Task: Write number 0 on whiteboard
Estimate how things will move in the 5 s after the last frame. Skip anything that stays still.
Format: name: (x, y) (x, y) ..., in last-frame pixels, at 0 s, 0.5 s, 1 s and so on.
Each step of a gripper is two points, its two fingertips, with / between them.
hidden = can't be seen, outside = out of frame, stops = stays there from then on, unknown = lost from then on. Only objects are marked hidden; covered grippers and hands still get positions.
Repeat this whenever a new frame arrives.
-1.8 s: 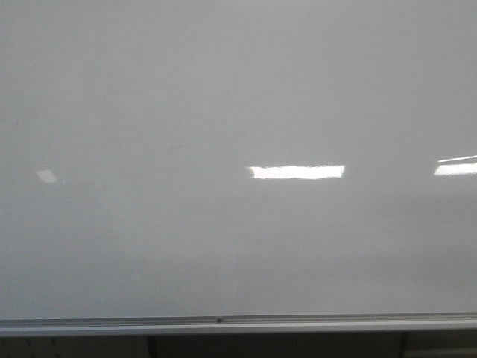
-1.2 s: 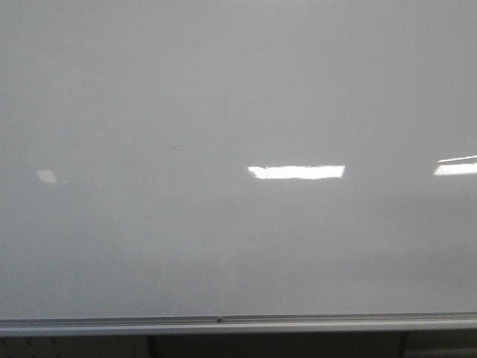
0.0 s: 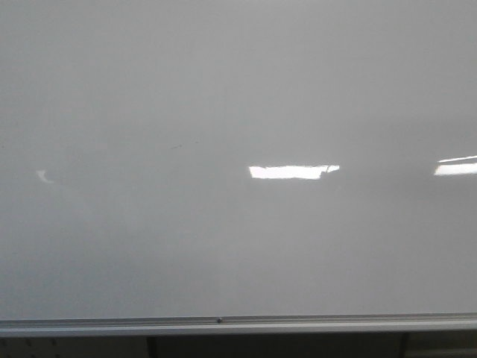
white marker with black tip and tape: hidden hidden hidden hidden hidden hidden hidden hidden (165, 87) (208, 102) (210, 100)
robot's left gripper: outside outside outside outside outside outside outside outside/(7, 120) (138, 203)/(138, 208) (150, 222)/(148, 229) (151, 221)/(150, 228)
robot's right gripper: outside outside outside outside outside outside outside outside outside outside outside/(285, 28)

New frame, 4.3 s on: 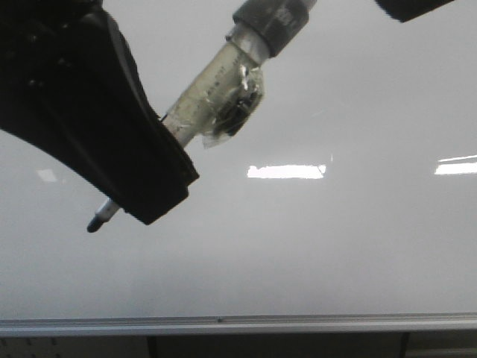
white marker with black tip and tape: (207, 102) (209, 101) (212, 100) (280, 104) (391, 112) (373, 50) (339, 6) (331, 11) (331, 13) (343, 11) (355, 10)
robot's left gripper: (148, 221)/(146, 228) (151, 221)/(150, 228) (154, 218)/(153, 225) (170, 189)/(175, 221) (171, 189)/(175, 220) (173, 201)/(173, 202) stops
robot's right gripper: outside outside/(299, 29) outside/(282, 20) (284, 7)/(295, 35) (433, 52)/(446, 60) outside outside outside outside outside outside

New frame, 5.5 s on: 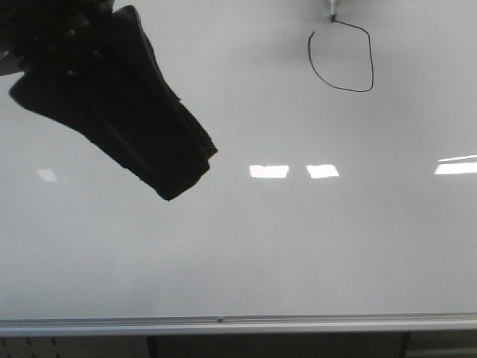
white marker with black tip and tape: (333, 7) (309, 18) (294, 4) (336, 37) (305, 38) (257, 31) (250, 40) (73, 64) hidden hidden hidden
robot's left gripper: (173, 202)/(173, 202) (173, 202)/(173, 202) (177, 194)/(178, 199) (213, 135)/(249, 147) (230, 133)/(268, 132) (244, 132)/(251, 132) (229, 143)/(235, 145) (35, 135)/(43, 137) outside outside outside

